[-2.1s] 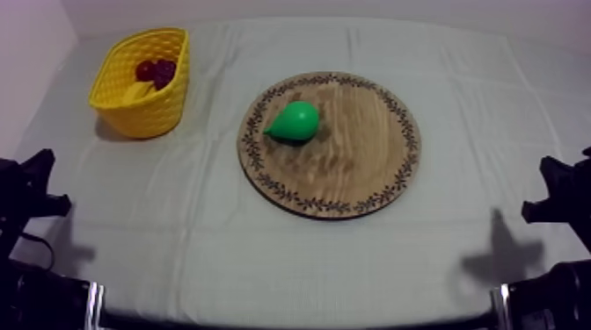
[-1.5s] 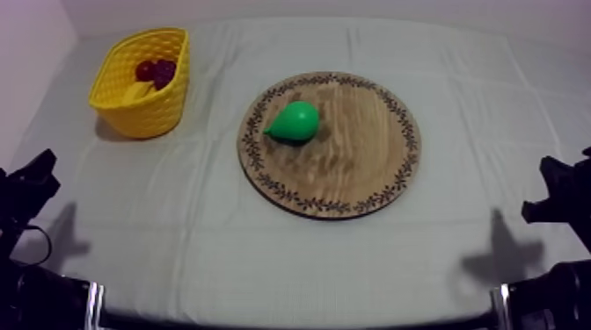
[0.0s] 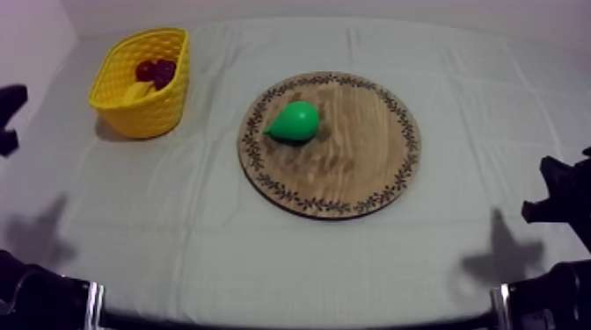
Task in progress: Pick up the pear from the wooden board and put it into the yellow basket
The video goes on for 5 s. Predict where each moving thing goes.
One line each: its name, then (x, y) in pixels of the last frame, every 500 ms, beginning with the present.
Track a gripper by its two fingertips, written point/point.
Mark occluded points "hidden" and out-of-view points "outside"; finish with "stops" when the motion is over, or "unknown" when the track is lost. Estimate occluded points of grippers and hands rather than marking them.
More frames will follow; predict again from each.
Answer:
green pear: (295, 123) (295, 123) (295, 123) (295, 123) (295, 123) (295, 123) (295, 123) (295, 123) (294, 122) (293, 122) (273, 89)
robot's left gripper: (28, 97)/(28, 97) outside outside (250, 30)/(250, 30) (256, 23)/(269, 31) (229, 31)/(272, 66) (240, 60)/(280, 103) (264, 92)/(297, 135) (274, 105)/(303, 146) (281, 108)/(302, 135) (259, 80)/(282, 105)

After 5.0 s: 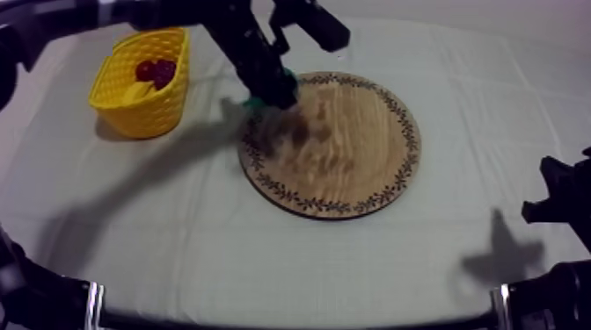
green pear: (273, 89) (188, 54) (143, 32) (138, 55) (140, 83) (146, 97) stops
robot's left gripper: (259, 80)/(282, 105) (167, 53)/(195, 72) (127, 25)/(160, 28) (130, 60)/(160, 62) (125, 69)/(162, 72) (110, 54)/(158, 52) (68, 23)/(92, 19) (19, 34)/(21, 34) (19, 102)/(19, 102) (52, 154)/(52, 154) (55, 155)/(55, 155)

